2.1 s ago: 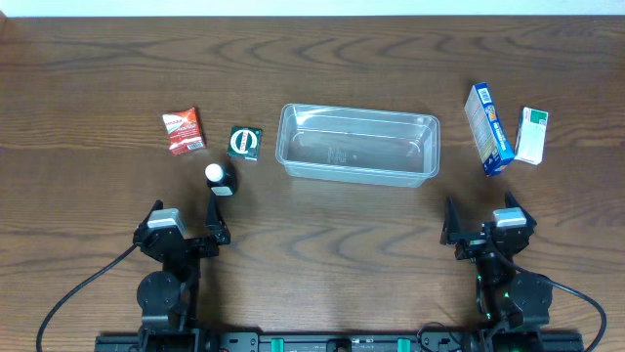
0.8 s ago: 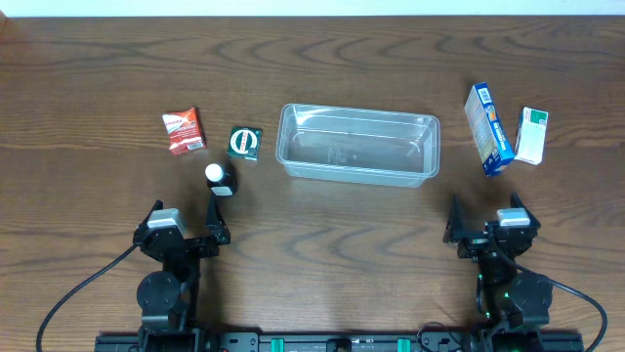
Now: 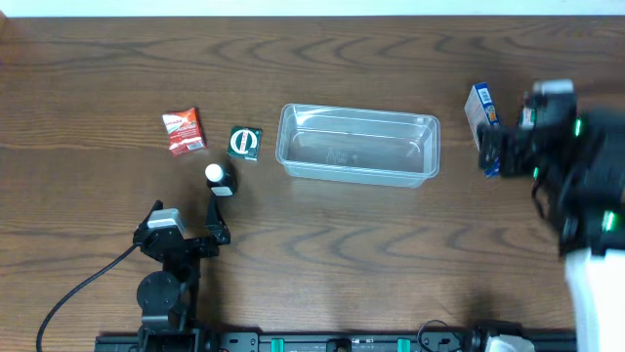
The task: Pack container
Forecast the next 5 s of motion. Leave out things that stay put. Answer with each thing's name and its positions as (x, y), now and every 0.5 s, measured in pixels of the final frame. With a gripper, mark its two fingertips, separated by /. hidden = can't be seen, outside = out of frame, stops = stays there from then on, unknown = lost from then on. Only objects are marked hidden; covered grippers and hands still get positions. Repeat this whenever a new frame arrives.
blue fever patch box: (489, 129) (489, 129) (489, 129) (491, 129) (493, 129) (492, 129) (492, 130) (491, 129) (465, 118) (422, 101) (401, 119)
robot's right gripper: (483, 124)/(541, 119) (487, 111)/(538, 97) (484, 129)/(528, 113) (482, 136)/(512, 123) (500, 129)/(510, 124) (497, 130)/(508, 125) (494, 131)/(504, 127) (496, 128)/(496, 128) (499, 93)/(499, 93) (432, 101)/(432, 101) (394, 132)/(394, 132)

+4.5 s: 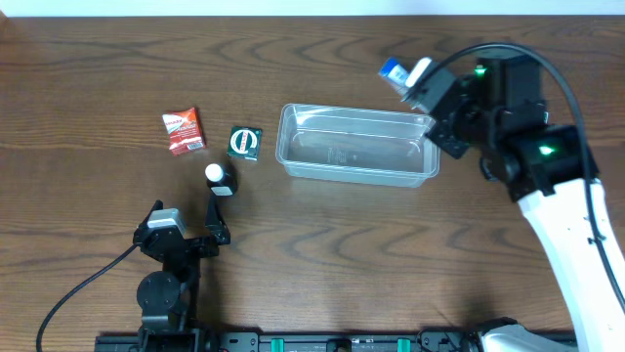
blue fever patch box: (422, 101) (401, 119) (380, 137) (375, 144) (383, 144) (383, 144) (382, 147) (380, 153) (378, 159) stops
robot's right gripper: (432, 101)/(432, 101) (394, 132)/(394, 132) (384, 141)/(384, 141) (379, 144)/(379, 144) (389, 141)/(389, 141) (389, 145)/(389, 145) (389, 149)/(389, 149) (380, 172)/(381, 153) (382, 156)/(385, 135) (378, 156)/(390, 130) (467, 112)/(500, 105)

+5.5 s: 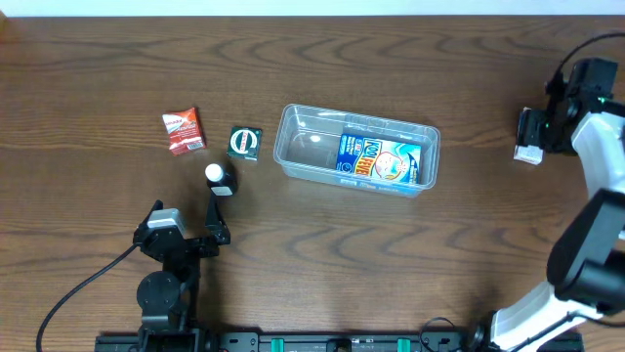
white and green box: (531, 135) (531, 135) (532, 134) (526, 130) (423, 106) (383, 130) (387, 149) (393, 159) stops
robot's right gripper: (525, 135)/(556, 141) (519, 140)/(549, 146) (528, 143)/(540, 145) (521, 136)/(533, 138) (435, 96)/(444, 88) (388, 149)/(394, 139) (392, 162)/(396, 153) (403, 165)/(413, 144) (398, 162)/(418, 131) (398, 168)/(409, 161) (399, 203)/(406, 199)

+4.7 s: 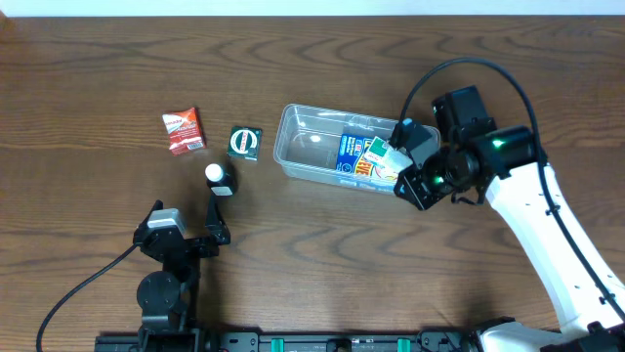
blue fever patch box: (378, 159) (378, 159) (379, 154) (380, 149) stops
white and green box: (393, 160) (393, 160) (393, 154) (395, 146) stops
robot's left gripper: (162, 202)/(213, 197) (162, 202)/(213, 197) (162, 202)/(213, 197) (162, 202)/(213, 197) (162, 202)/(213, 197) (162, 202)/(213, 197) (170, 199)/(221, 197) (140, 151)/(199, 141) (158, 115)/(208, 108) (158, 138)/(201, 123) (161, 130)/(203, 114)
robot's right gripper: (398, 191)/(406, 186) (400, 202)/(407, 197) (406, 195)/(413, 191) (415, 185)/(421, 181) (416, 156)/(431, 148) (482, 116)/(536, 118) (499, 115)/(553, 123) stops

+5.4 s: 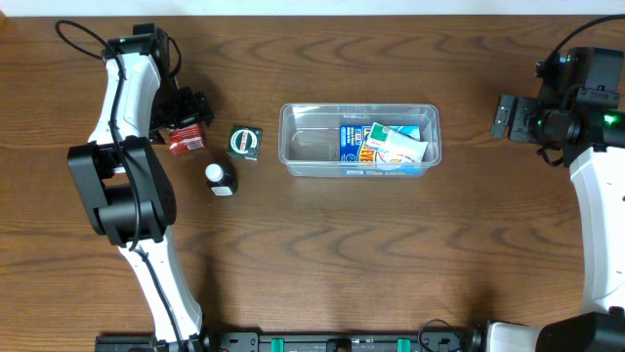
red medicine box: (184, 131) (184, 131) (184, 130) (206, 118) (228, 106) (264, 99) (313, 111) (320, 127) (320, 136) stops
robot's left gripper: (166, 141)/(207, 126) (165, 143)/(205, 129) (175, 140)/(200, 132) (177, 144)/(199, 136) (176, 109)/(201, 100) (258, 103)/(283, 103) (310, 114)/(336, 117) (310, 132)/(335, 132) (313, 144)/(335, 144) (311, 147)/(340, 146) (311, 147)/(341, 147)

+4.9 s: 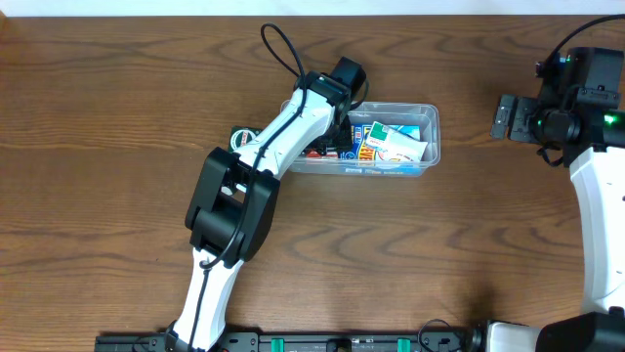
dark green square box: (244, 143) (244, 143) (244, 143) (244, 143) (244, 143) (244, 143) (244, 143) (244, 143) (243, 144) (241, 137) (235, 110)
robot's left gripper: (311, 148)/(340, 147) (314, 142)/(343, 144) (313, 141)/(342, 143) (295, 119)/(329, 122) (211, 105)/(250, 104) (224, 136)/(259, 135) (227, 141)/(261, 141) (230, 148)/(263, 148) (234, 149)/(258, 149) (232, 144)/(257, 144) (229, 106)/(258, 105)

